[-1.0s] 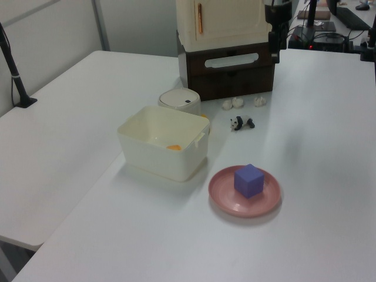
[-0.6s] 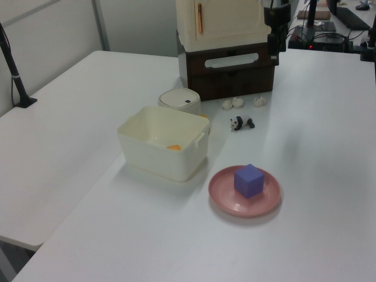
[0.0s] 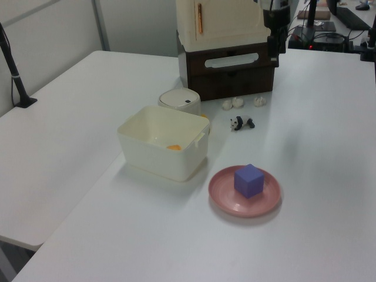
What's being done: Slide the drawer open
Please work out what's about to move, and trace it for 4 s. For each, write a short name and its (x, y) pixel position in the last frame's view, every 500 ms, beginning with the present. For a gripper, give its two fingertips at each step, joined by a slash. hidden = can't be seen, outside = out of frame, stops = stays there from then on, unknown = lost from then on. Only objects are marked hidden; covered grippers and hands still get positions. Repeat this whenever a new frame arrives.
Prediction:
brown drawer with white handle: (231, 59) (231, 59) (231, 59) (231, 59) (231, 59) (232, 62) (235, 67) (237, 71) (237, 72)
gripper: (282, 53)/(275, 66) (272, 51)/(267, 64) (248, 53)/(247, 67) (237, 60)/(235, 74) (237, 57)/(235, 71) (236, 66)/(235, 74) (242, 76)/(242, 81) (244, 83)/(242, 93) (264, 65)/(259, 79)

